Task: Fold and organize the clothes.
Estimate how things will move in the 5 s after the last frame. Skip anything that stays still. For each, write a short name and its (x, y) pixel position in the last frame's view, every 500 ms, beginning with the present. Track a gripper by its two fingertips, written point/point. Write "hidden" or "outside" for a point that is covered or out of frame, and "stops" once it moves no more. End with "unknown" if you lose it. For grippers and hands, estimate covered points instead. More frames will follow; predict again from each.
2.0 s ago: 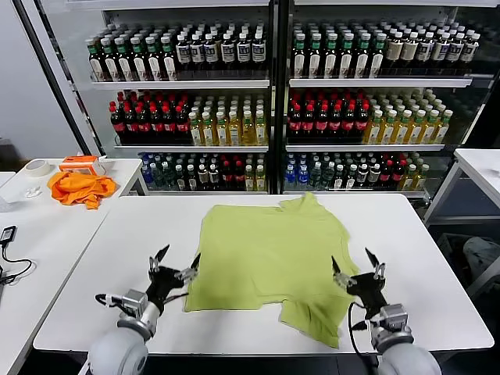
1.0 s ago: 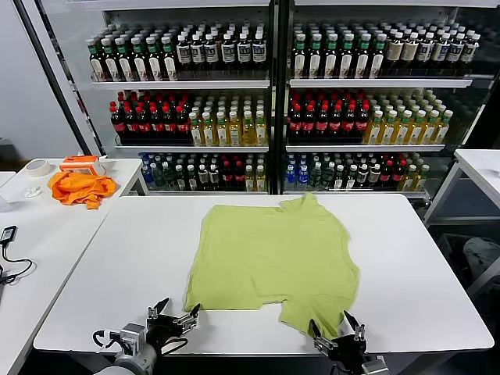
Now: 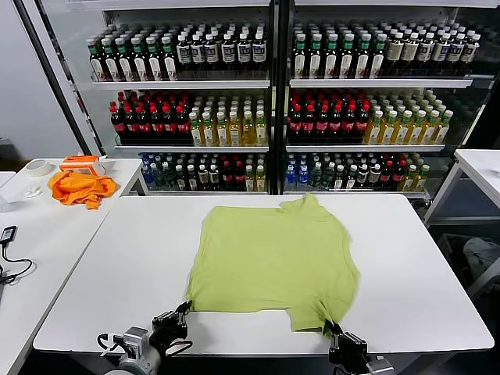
light green T-shirt: (275, 262) (270, 277) (270, 276) (270, 259) (271, 258) (272, 257) (272, 257) (272, 258) (271, 264) (265, 281) (264, 286)
robot's left gripper: (190, 300)/(191, 300) (178, 312)/(180, 312) (181, 294)/(182, 295) (185, 264)/(187, 265) (191, 257)/(192, 257) (180, 252)/(193, 255) (181, 270)/(204, 275) (192, 280)/(198, 282) (191, 288)/(193, 288) (177, 308)/(179, 308) (165, 288)/(182, 294)
robot's right gripper: (328, 327)/(326, 328) (328, 335)/(326, 336) (329, 304)/(327, 305) (330, 284)/(328, 284) (333, 280)/(329, 281) (352, 283)/(330, 285) (352, 297)/(327, 300) (341, 300)/(333, 301) (339, 308)/(336, 308) (339, 321)/(332, 322) (357, 296)/(329, 301)

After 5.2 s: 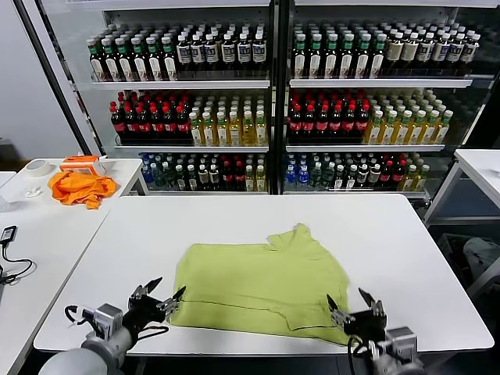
light green T-shirt: (263, 288) (263, 288) (263, 288) (263, 288) (263, 288) (261, 287) (259, 290) (258, 294) (258, 298) (258, 302) (258, 302)
robot's left gripper: (163, 275)/(187, 284) (168, 247)/(194, 255) (175, 237)/(200, 244) (178, 239)/(201, 245) (186, 245)/(200, 248) (196, 246)/(198, 246) (192, 245)/(193, 245) (191, 260)/(193, 261) (190, 269)/(192, 269) (189, 272)/(190, 272) (179, 263)/(195, 268)
robot's right gripper: (357, 277)/(324, 283) (338, 240)/(309, 242) (323, 229)/(297, 230) (315, 228)/(291, 229) (303, 229)/(292, 229) (300, 228)/(298, 228) (308, 233)/(306, 233) (315, 254)/(313, 254) (316, 270)/(314, 270) (318, 282)/(315, 282) (330, 280)/(310, 283)

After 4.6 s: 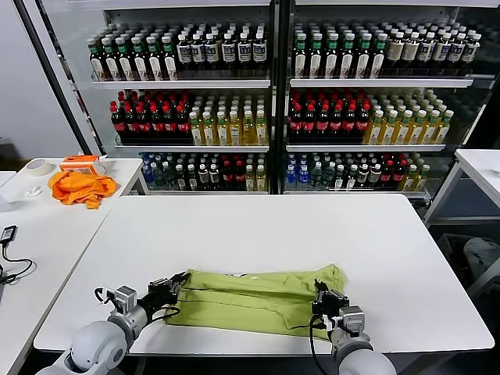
light green T-shirt: (258, 302) (258, 302) (258, 302) (258, 302) (258, 302) (217, 298) (187, 294) (194, 294) (203, 294) stops
robot's left gripper: (187, 271)/(191, 272) (177, 265)/(196, 269) (167, 281)/(196, 282) (179, 290)/(195, 290) (188, 288)/(190, 289) (137, 274)/(139, 275) (97, 257)/(100, 257) (168, 262)/(171, 262) (204, 264)/(206, 265) (223, 268)/(229, 269) (207, 257)/(232, 260)
robot's right gripper: (318, 284)/(313, 284) (335, 278)/(310, 281) (349, 274)/(315, 277) (353, 272)/(319, 276) (357, 271)/(323, 274) (361, 264)/(326, 267) (362, 259)/(327, 262) (364, 258)/(330, 262) (369, 253)/(333, 257) (377, 248)/(340, 252) (380, 243)/(343, 247)

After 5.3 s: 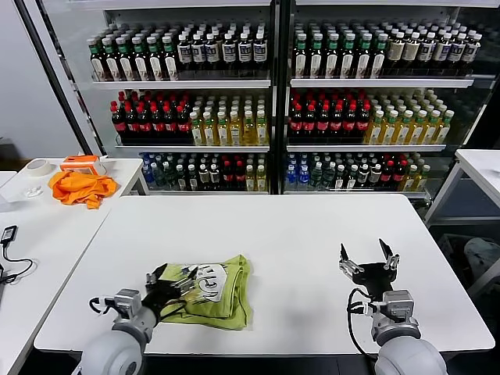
light green T-shirt: (203, 294) (203, 294) (203, 294) (204, 293) (155, 285) (118, 278) (137, 280) (171, 285) (206, 290) (213, 291) (212, 291)
robot's left gripper: (169, 263)/(199, 266) (152, 276)/(181, 278) (159, 283)/(176, 284) (171, 284)/(173, 284) (133, 260)/(135, 260) (87, 236)/(90, 236) (187, 259)/(189, 259) (227, 255)/(231, 255) (212, 238)/(233, 238) (167, 243)/(198, 243) (155, 245)/(187, 245)
robot's right gripper: (380, 243)/(343, 246) (381, 242)/(345, 246) (381, 243)/(345, 246) (381, 241)/(345, 245) (380, 239)/(344, 242) (379, 239)/(343, 242) (378, 239)/(342, 242) (379, 239)/(343, 242) (349, 253)/(316, 257) (291, 279)/(261, 285) (263, 291)/(240, 296)

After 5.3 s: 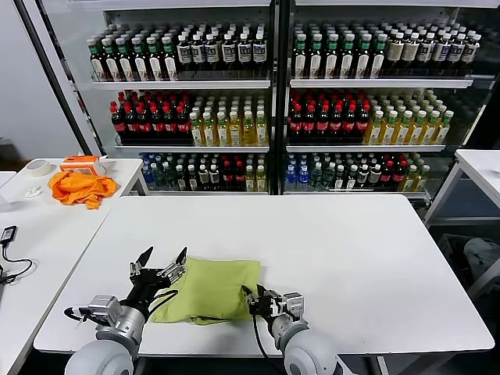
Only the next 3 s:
light green T-shirt: (211, 291) (235, 282) (258, 274) (276, 273) stops
robot's left gripper: (154, 247)/(186, 247) (153, 249)/(186, 250) (153, 248)/(185, 250) (150, 247)/(183, 250) (150, 243)/(182, 248) (158, 234)/(189, 241) (162, 228)/(193, 237)
robot's right gripper: (255, 292)/(242, 295) (259, 275)/(256, 275) (295, 263)/(292, 263) (325, 253)/(313, 256) (372, 228)/(340, 234) (389, 222)/(356, 227) (398, 220)/(364, 224)

